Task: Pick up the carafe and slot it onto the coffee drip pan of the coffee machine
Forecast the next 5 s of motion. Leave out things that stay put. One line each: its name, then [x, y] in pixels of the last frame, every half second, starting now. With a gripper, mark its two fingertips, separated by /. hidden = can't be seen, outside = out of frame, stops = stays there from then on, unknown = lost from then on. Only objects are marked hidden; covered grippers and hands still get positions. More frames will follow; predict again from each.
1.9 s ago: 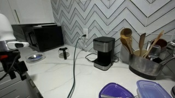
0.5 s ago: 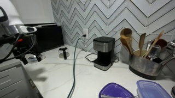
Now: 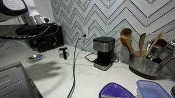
glass carafe with black handle: [64, 53] [64, 53] [64, 53] [64, 53] [64, 53] [64, 53] [64, 53] [64, 53] [64, 53] [63, 51] [61, 47]
gripper: [54, 49]/[42, 52] [59, 48]/[48, 51] [64, 47]/[55, 49] [64, 47]/[55, 49] [64, 47]/[55, 49] [66, 48]/[58, 50] [67, 50]/[59, 51] [67, 51]/[60, 52] [66, 52]/[63, 52] [65, 51]/[63, 52] [63, 46]/[60, 47]

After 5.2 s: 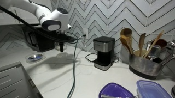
glass carafe with black handle: [61, 45] [60, 48] [65, 51] [70, 53] [75, 54] [81, 57] [86, 60] [92, 61] [98, 62] [100, 60] [102, 59]
gripper: [63, 45]/[60, 45] [61, 48]/[57, 47] [64, 50]/[60, 50] [70, 53]/[66, 53] [72, 53]/[69, 53] [75, 56]/[71, 55] [83, 60]/[79, 59] [90, 62]/[87, 60] [95, 61]/[92, 60] [97, 59]/[94, 58] [99, 58]/[96, 57]

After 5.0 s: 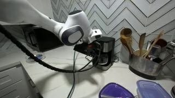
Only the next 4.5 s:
gripper: [99, 58]/[96, 57] [100, 57]/[97, 56] [101, 59]/[95, 57] [102, 59]/[93, 56] [103, 60]/[94, 57] [103, 60]/[95, 56] [103, 62]/[95, 58] [98, 66]/[88, 61] [86, 60]/[76, 56] [80, 59]/[69, 55]

